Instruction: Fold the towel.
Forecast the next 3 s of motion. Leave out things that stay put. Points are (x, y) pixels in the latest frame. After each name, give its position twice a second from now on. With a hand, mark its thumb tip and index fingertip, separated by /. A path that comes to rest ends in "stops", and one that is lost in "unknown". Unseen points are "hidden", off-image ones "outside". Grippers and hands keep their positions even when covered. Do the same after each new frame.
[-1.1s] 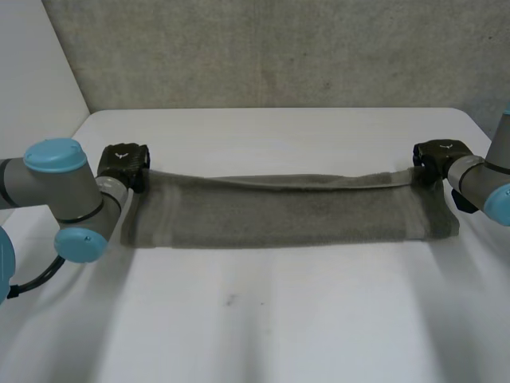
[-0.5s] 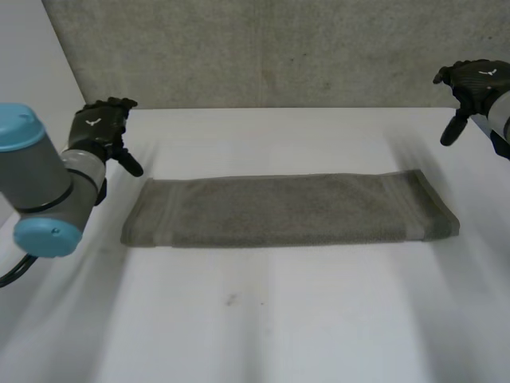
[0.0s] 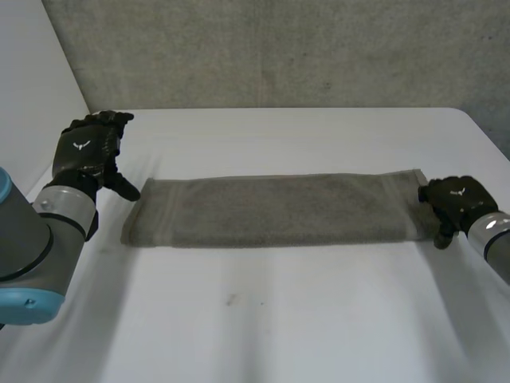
gray towel: (290, 210) (311, 215) (357, 226) (307, 226) (308, 228) (281, 226) (280, 234)
left robot hand: (137, 197)/(132, 117) (139, 201)/(134, 121) (139, 202)/(134, 122) (141, 205)/(137, 124) (148, 208)/(146, 128) (159, 179)/(159, 88) (230, 232)/(229, 157)
right robot hand: (440, 245)/(422, 197) (464, 217)/(451, 190) (445, 178)/(437, 156) (268, 232)/(259, 211) (394, 255)/(377, 226) (242, 226)/(230, 211) (301, 243)/(282, 188)

